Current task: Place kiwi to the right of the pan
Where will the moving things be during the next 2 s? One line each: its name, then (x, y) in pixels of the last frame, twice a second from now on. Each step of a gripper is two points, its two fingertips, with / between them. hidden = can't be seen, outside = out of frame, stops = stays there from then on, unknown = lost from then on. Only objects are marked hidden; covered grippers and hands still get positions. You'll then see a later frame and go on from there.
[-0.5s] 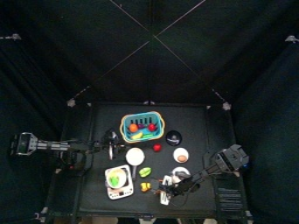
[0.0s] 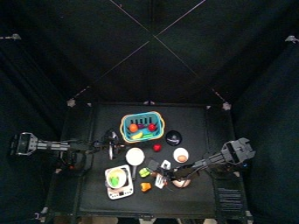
white slotted spatula: (162, 174) (163, 168) (164, 161) stops
robot's right gripper: (151, 175)/(155, 167) (152, 159)/(160, 157) (155, 159)/(163, 159) stops

